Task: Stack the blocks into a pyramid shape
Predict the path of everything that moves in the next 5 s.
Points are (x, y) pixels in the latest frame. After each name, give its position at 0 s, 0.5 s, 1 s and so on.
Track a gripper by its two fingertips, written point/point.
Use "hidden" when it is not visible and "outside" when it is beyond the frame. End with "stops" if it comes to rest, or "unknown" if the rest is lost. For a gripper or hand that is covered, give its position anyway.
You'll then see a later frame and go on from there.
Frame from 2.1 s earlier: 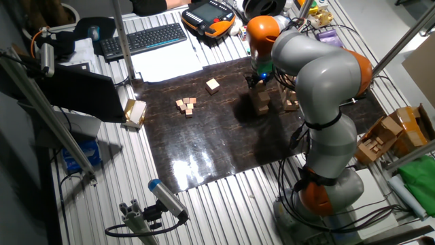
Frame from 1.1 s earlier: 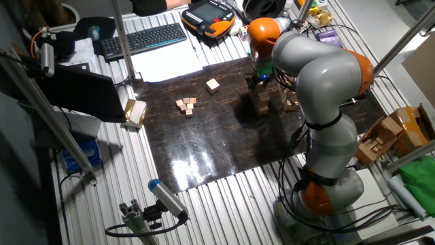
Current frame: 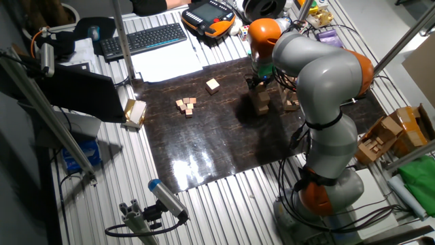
gripper: (253, 90)/(262, 87) (253, 90)/(262, 87) (252, 91)/(263, 87) (253, 90)/(263, 86) (253, 90)/(263, 86) (252, 90)/(263, 86) (252, 90)/(264, 86) (250, 84)/(262, 80) (247, 81)/(257, 77) (241, 77)/(248, 75) (238, 77)/(241, 76)

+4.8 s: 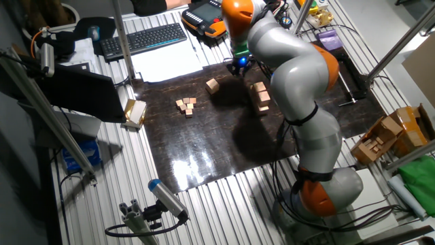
gripper: (238, 77)/(242, 75) (240, 77)/(240, 77) (240, 77)/(240, 77) (233, 77)/(237, 75) (218, 81)/(229, 77) (212, 82)/(224, 78) (208, 85)/(221, 81) (206, 86)/(220, 81) (206, 87)/(219, 82) stops

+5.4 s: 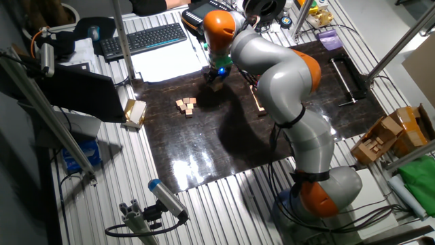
large wooden cube: (217, 84) (229, 78) (240, 75) (244, 75) (246, 74) (252, 75) (259, 78) (262, 80) (262, 82) stops
gripper: (211, 84)/(220, 81) (223, 80)/(232, 76) (235, 78)/(245, 75) (241, 77)/(250, 74) (240, 77)/(250, 74) (243, 78)/(253, 74) (254, 82)/(264, 79) (256, 83)/(266, 80) (256, 86)/(266, 83) stops

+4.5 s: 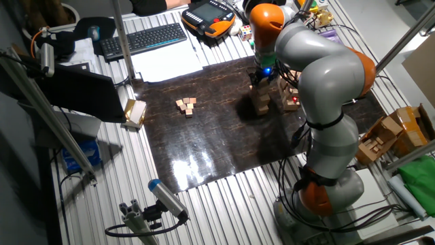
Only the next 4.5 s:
gripper: (256, 87)/(266, 84) (256, 88)/(266, 85) (256, 88)/(266, 85) (256, 88)/(266, 85) (256, 88)/(267, 85) (256, 88)/(267, 85) (256, 87)/(268, 84) (254, 81)/(267, 77) (248, 76)/(256, 74) (246, 75)/(246, 75)

